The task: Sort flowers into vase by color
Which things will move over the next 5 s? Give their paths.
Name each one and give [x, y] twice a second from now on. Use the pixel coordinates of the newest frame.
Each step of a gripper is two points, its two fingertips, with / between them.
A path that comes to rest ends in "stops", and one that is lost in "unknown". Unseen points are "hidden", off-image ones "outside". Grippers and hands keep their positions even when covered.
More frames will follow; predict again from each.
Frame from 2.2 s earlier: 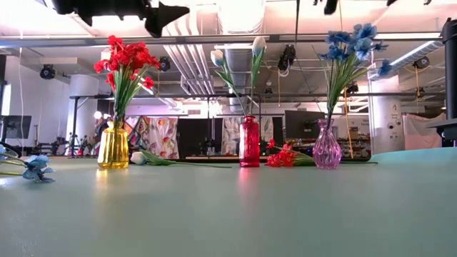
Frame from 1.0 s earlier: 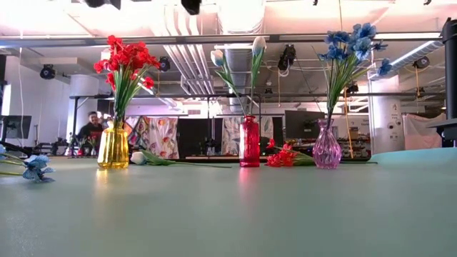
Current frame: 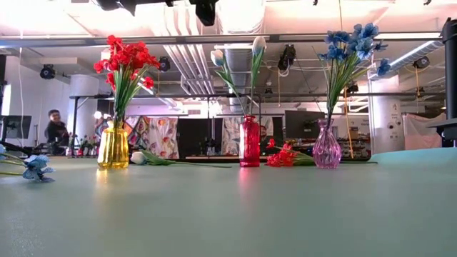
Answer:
blue flower bunch: hidden hidden hidden hidden [299, 9] [299, 22] [300, 44] [300, 54] [300, 60] [301, 67] [304, 75]
robot's right gripper: outside outside outside outside [291, 1]/[291, 1] [305, 44]/[305, 44] [305, 61]/[306, 61] [306, 70]/[306, 71] [309, 78]/[309, 78] [309, 77]/[310, 78] [309, 74]/[312, 77]

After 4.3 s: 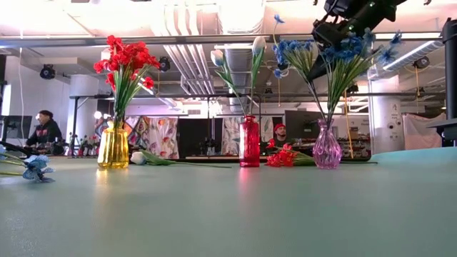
blue flower bunch: [300, 64] [302, 72] [305, 80] stops
blue flower bunch: [21, 167] [21, 167] [21, 167] [21, 167] [21, 167] [21, 167] [21, 167] [21, 167] [22, 164] [27, 146] [31, 128]
robot's left gripper: outside outside outside [153, 4]/outside [74, 40]/[83, 15] [1, 60]/[20, 43] outside outside outside outside outside
robot's right gripper: [309, 77]/[310, 78] [308, 76]/[310, 79] [315, 63]/[319, 65] [311, 30]/[317, 34] [311, 28]/[317, 32] [311, 29]/[317, 33] [312, 30]/[317, 34] stops

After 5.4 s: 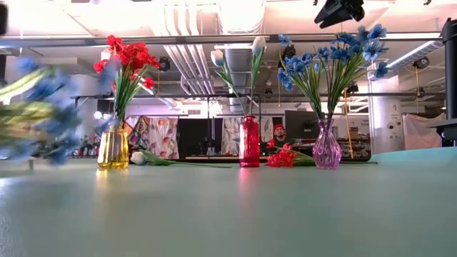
blue flower bunch: [34, 114] [93, 13] [107, 18] [174, 16] [192, 15] [209, 14] [221, 14] [226, 14] [227, 14] [233, 18] [233, 18]
robot's left gripper: outside [90, 13]/[90, 13] outside outside outside outside outside outside outside [236, 5]/[236, 5] [235, 3]/[236, 3]
robot's right gripper: [315, 23]/[320, 28] [312, 14]/[315, 20] [309, 9]/[312, 16] outside/[305, 4] outside outside outside outside outside outside outside/[216, 4]

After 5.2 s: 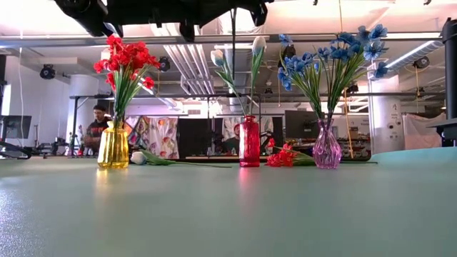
blue flower bunch: [233, 18] [234, 18] [259, 11] [291, 19] [307, 23] [311, 31] [311, 38] [310, 45] [308, 51] stops
robot's left gripper: [236, 3]/[236, 3] [234, 10]/[238, 1] [225, 20]/[228, 9] [204, 19]/[205, 7] [194, 30]/[196, 21] [193, 32]/[196, 23] [191, 36]/[195, 28] stops
robot's right gripper: outside/[217, 2] outside outside [270, 13]/[271, 13] [299, 38]/[300, 38] [312, 43]/[312, 43] [309, 49]/[309, 49] [309, 55]/[309, 55] [307, 61]/[307, 61] stops

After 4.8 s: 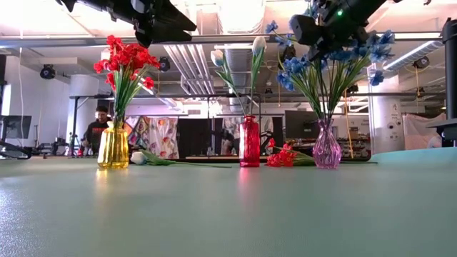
blue flower bunch: [310, 51] [311, 52] [311, 51] [313, 50] [314, 50] [317, 52] [320, 59] [323, 67] [324, 71] stops
robot's left gripper: [191, 37]/[195, 29] [191, 37]/[195, 29] [187, 35]/[190, 26] [182, 36]/[186, 28] [181, 36]/[186, 28] [177, 32]/[182, 24] [172, 28]/[176, 19] [171, 29]/[175, 20] [171, 29]/[175, 20] [174, 13]/[177, 1] [170, 14]/[171, 0]
robot's right gripper: [307, 61]/[308, 61] [309, 63]/[312, 63] [303, 56]/[316, 57] [306, 47]/[325, 50] [309, 36]/[328, 43] [313, 18]/[331, 26] [319, 31]/[336, 38] [330, 29]/[348, 35] [325, 10]/[341, 18] [298, 5]/[312, 9] [321, 56]/[333, 57]

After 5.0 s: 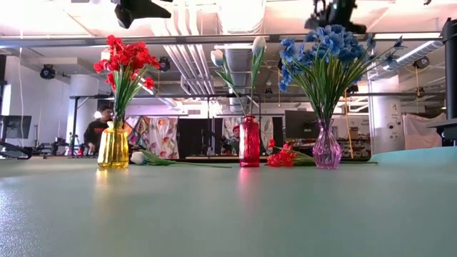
robot's left gripper: [170, 14]/[171, 0] [167, 13]/outside [157, 10]/outside [154, 14]/[155, 1] stops
robot's right gripper: [321, 56]/[333, 57] [332, 85]/[344, 87] [337, 115]/[348, 117] [335, 135]/[343, 138] [332, 146]/[337, 148] [325, 154]/[325, 155] [320, 160]/[320, 160] [316, 159]/[317, 158] [315, 158]/[317, 156] [310, 158]/[311, 156] [308, 163]/[310, 161]

